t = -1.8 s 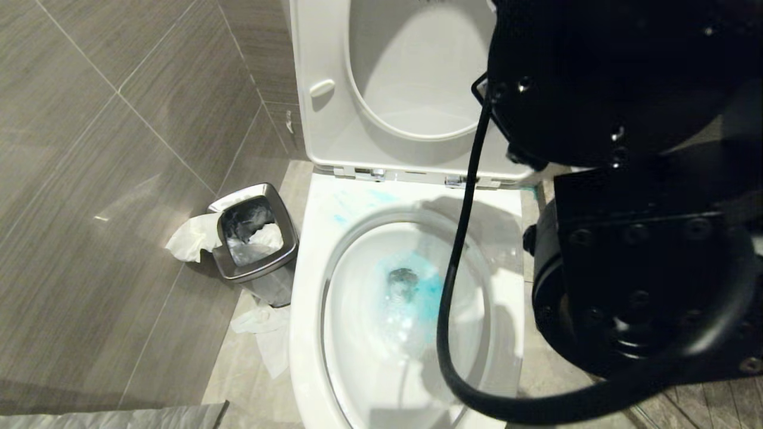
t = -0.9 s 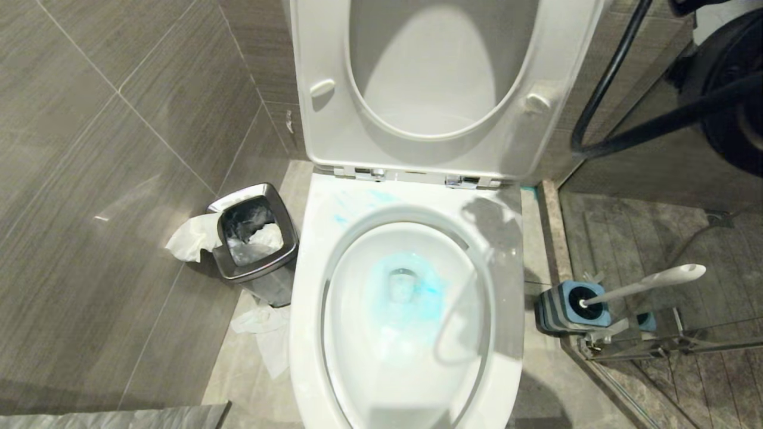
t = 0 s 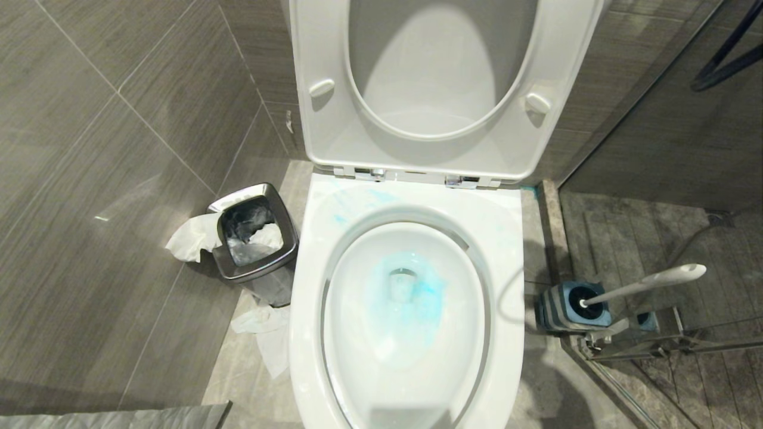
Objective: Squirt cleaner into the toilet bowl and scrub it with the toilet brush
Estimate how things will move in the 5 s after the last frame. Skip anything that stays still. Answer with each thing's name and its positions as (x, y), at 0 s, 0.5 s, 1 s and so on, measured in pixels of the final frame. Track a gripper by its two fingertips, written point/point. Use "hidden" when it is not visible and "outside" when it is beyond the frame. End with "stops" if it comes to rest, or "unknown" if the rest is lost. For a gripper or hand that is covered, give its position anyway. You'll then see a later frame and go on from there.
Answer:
robot's right gripper: outside outside outside outside outside outside (739, 29)/outside (758, 19)/outside outside outside outside

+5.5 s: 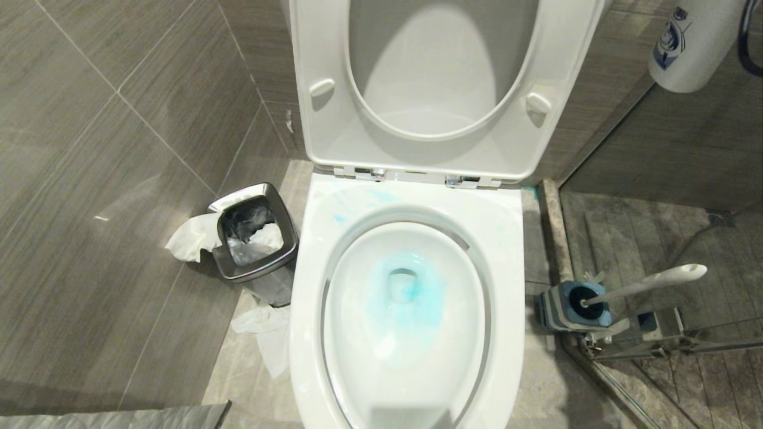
white toilet cleaner bottle with orange cap: (706, 26) (694, 70) (707, 79) (712, 93) (712, 107) (705, 122) (671, 133) (607, 149) (601, 157) (599, 164) (597, 172)
toilet brush with white handle: (634, 288) (634, 288) (634, 288) (634, 288) (634, 288) (634, 288) (656, 280) (683, 273) (689, 271) (694, 268) (699, 266)
robot's right gripper: outside (706, 20)/(746, 19) (721, 27)/outside (733, 45)/outside (723, 80)/(762, 75) (705, 108)/(744, 104) (661, 130)/(695, 126) (586, 151)/(613, 147) (560, 140)/(586, 134) (556, 148)/(582, 143) (564, 162)/(590, 156)

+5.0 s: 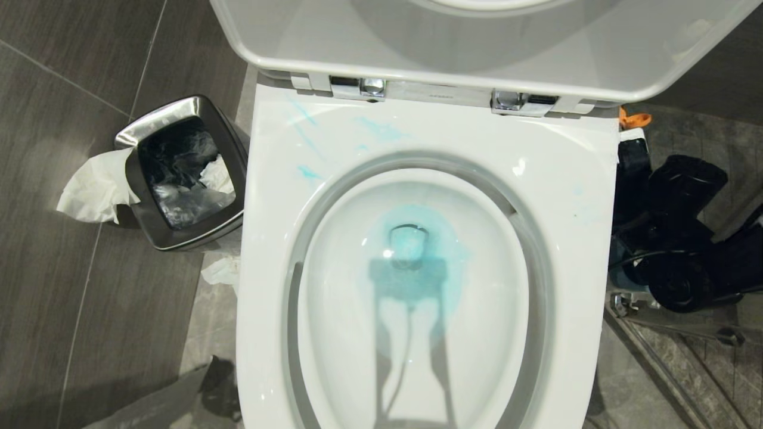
robot's right gripper: (564, 162)/(590, 156) (566, 174)/(591, 172) (563, 169)/(587, 167) (546, 167)/(569, 165) (532, 167)/(554, 165) (532, 170)/(555, 168) (526, 171)/(564, 168) (525, 181)/(570, 177) (536, 200)/(588, 194) (577, 205)/(619, 200) (643, 207)/(645, 206)

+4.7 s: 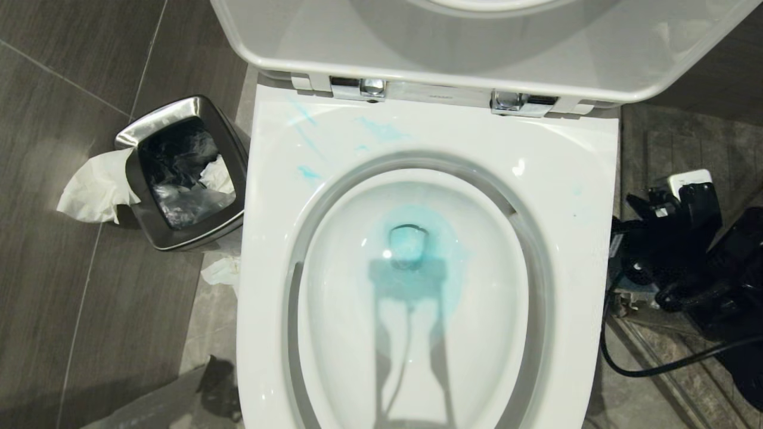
robot's right gripper: (592, 205)/(626, 200) (670, 214)/(672, 214) outside outside (756, 194)/(758, 194) outside outside outside outside outside outside

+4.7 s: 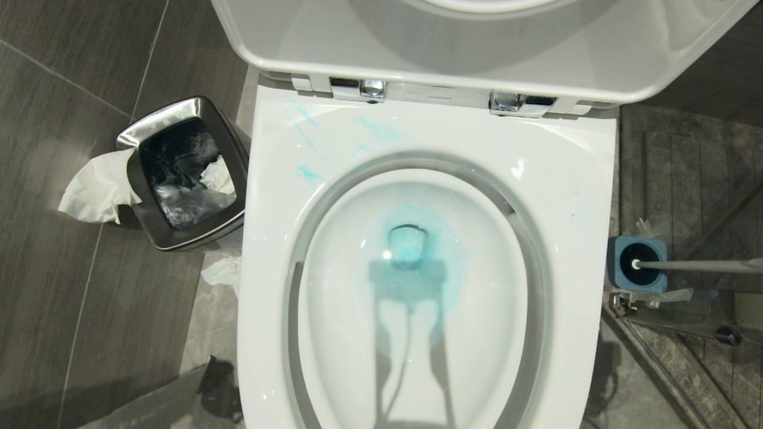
robot's right gripper: outside outside outside outside outside outside outside outside (762, 409)/outside (736, 337)/outside (737, 300)/outside

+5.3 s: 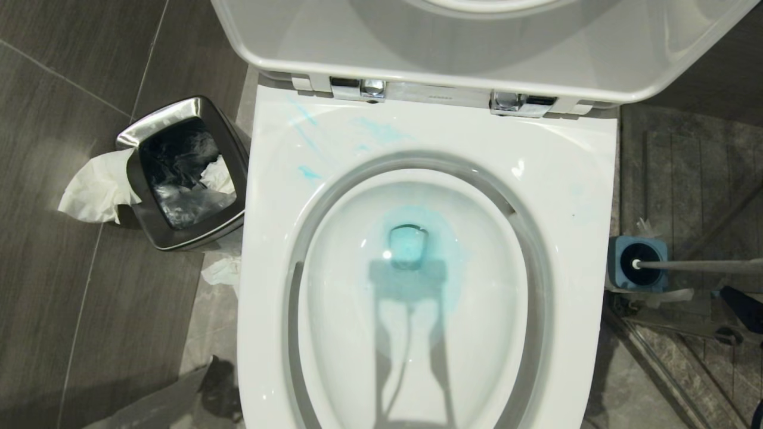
toilet brush with white handle: (699, 266) (699, 266) (699, 266) (699, 266) (699, 266) (699, 265) (699, 260) (699, 255) (698, 252) stops
robot's right gripper: (728, 294)/outside (721, 299)/outside (721, 297)/outside (715, 280)/outside (708, 262)/outside (700, 253)/outside (707, 246)/outside (729, 232)/(739, 232) (727, 246)/(738, 246) (747, 229)/(759, 228) outside

